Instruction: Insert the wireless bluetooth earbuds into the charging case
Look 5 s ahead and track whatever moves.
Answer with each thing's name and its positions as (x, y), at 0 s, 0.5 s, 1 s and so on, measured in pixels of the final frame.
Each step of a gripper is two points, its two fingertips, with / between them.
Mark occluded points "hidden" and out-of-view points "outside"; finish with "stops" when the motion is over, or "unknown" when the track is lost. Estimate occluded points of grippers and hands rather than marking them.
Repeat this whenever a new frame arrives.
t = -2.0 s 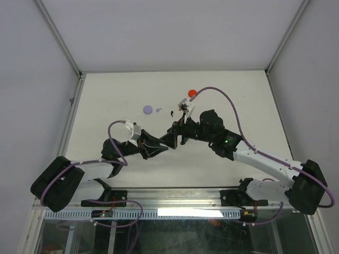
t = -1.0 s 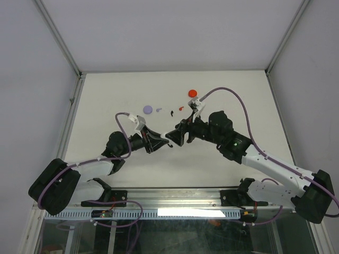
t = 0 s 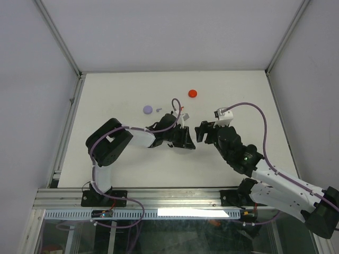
purple charging case: (148, 110) (148, 110) hidden hidden hidden hidden hidden hidden hidden (163, 124) (164, 125)
robot's left gripper: (192, 147)/(195, 147) (189, 146)/(198, 147) (159, 126)/(174, 126) (141, 111)/(158, 108) (140, 111)/(154, 109) (143, 111)/(151, 110) (141, 120)/(149, 121) (147, 122)/(155, 124) (157, 120)/(164, 124) (161, 121)/(167, 127) (162, 121)/(168, 128)
robot's right gripper: (196, 127)/(210, 125) (199, 126)/(213, 125) (200, 128)/(214, 126) (200, 130)/(214, 128) (200, 128)/(214, 127) (199, 130)/(213, 128) (195, 133)/(208, 131) (190, 132)/(202, 131) (185, 128)/(196, 127) (182, 128)/(193, 127) (181, 128)/(192, 126)

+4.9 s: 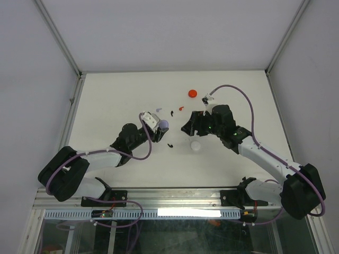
purple charging case: (164, 125) (166, 126) (168, 127) (170, 129) (172, 131) (173, 132) (175, 131) (177, 133) (177, 136) stops
robot's left gripper: (162, 121)/(168, 128) (164, 120)/(170, 128) (166, 121)/(172, 129) (170, 124)/(175, 133) (173, 126)/(177, 136) (174, 127)/(178, 136) (171, 124)/(177, 137) (169, 128)/(174, 141) (176, 136)/(176, 145) (176, 139)/(176, 142) (176, 137)/(176, 140)
robot's right gripper: (182, 128)/(192, 127) (178, 128)/(187, 126) (176, 130)/(184, 128) (172, 127)/(179, 126) (171, 128)/(175, 127) (171, 129)/(173, 128) (171, 128)/(173, 127) (174, 129)/(175, 128) (174, 136)/(175, 133) (174, 138)/(174, 136) (174, 139)/(176, 131)

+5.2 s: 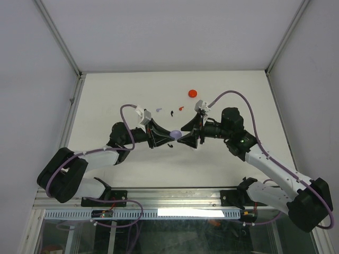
robot's left gripper: (174, 135)/(175, 138) (174, 134)/(174, 137) (175, 136)/(176, 138) (176, 135)/(176, 138) (174, 131)/(176, 144) (176, 130)/(178, 141) (175, 129)/(178, 139) (174, 128)/(178, 138) (170, 124)/(176, 134) (167, 123)/(175, 134) (163, 121)/(172, 133)
robot's right gripper: (177, 140)/(180, 129) (178, 141)/(181, 131) (177, 138)/(178, 133) (177, 138)/(177, 134) (177, 140)/(178, 137) (178, 142)/(178, 139) (178, 143)/(178, 139) (178, 143)/(178, 139) (178, 145)/(178, 142) (178, 144)/(178, 141) (176, 141)/(177, 137)

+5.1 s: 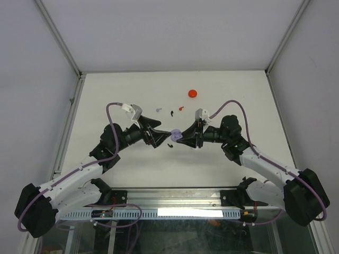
purple charging case: (176, 135) (175, 138) (175, 141) (174, 141) (174, 142) (174, 141) (174, 140) (174, 140) (179, 140) (183, 137) (183, 137)
robot's left gripper: (161, 122)/(171, 132) (164, 129)/(171, 137) (171, 133)/(174, 138) (175, 134)/(176, 138) (175, 136)/(175, 138) (174, 135)/(174, 137) (175, 134)/(175, 136) (169, 129)/(173, 138) (148, 121)/(162, 125) (141, 127)/(157, 126) (139, 133)/(153, 131)
robot's right gripper: (176, 140)/(177, 136) (176, 142)/(176, 139) (176, 145)/(176, 142) (175, 145)/(175, 142) (175, 146)/(175, 142) (176, 148)/(175, 141) (174, 147)/(174, 143) (174, 145)/(174, 141) (178, 145)/(178, 141) (181, 141)/(183, 137) (182, 140)/(183, 137)

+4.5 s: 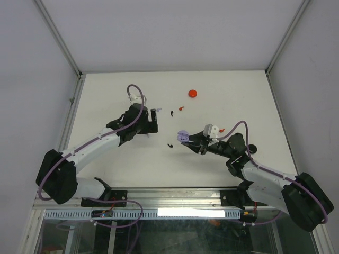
purple charging case: (183, 137) (183, 137) (183, 137) (183, 137) (183, 137) (183, 136) (184, 134) (186, 132) (188, 130) (190, 129) (191, 129)
purple earbud: (147, 134) (147, 134) (147, 134) (147, 134) (147, 134) (149, 135) (153, 134) (164, 131) (175, 128) (185, 126) (186, 127)
robot's left gripper: (141, 127)/(157, 126) (139, 133)/(153, 131) (140, 134)/(151, 133) (142, 133)/(149, 132) (145, 134)/(151, 133) (147, 134)/(150, 134) (151, 132)/(154, 132) (162, 125)/(165, 125) (175, 121)/(177, 122) (184, 120)/(186, 121) (186, 123)/(188, 123)
robot's right gripper: (181, 141)/(183, 137) (182, 140)/(183, 137) (182, 141)/(183, 137) (182, 141)/(183, 138) (182, 141)/(183, 138) (182, 142)/(183, 138) (182, 139)/(184, 136) (185, 135)/(186, 132) (187, 133)/(189, 130) stops

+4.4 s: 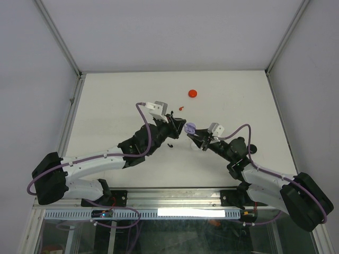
robot's left gripper: (183, 119)/(185, 120) (186, 122)/(188, 123) (187, 124)/(189, 125) (186, 126)/(190, 128) (181, 125)/(191, 129) (164, 119)/(179, 121) (151, 113)/(166, 112) (148, 105)/(160, 103) (151, 107)/(159, 106) (153, 111)/(160, 112) (155, 116)/(161, 117)

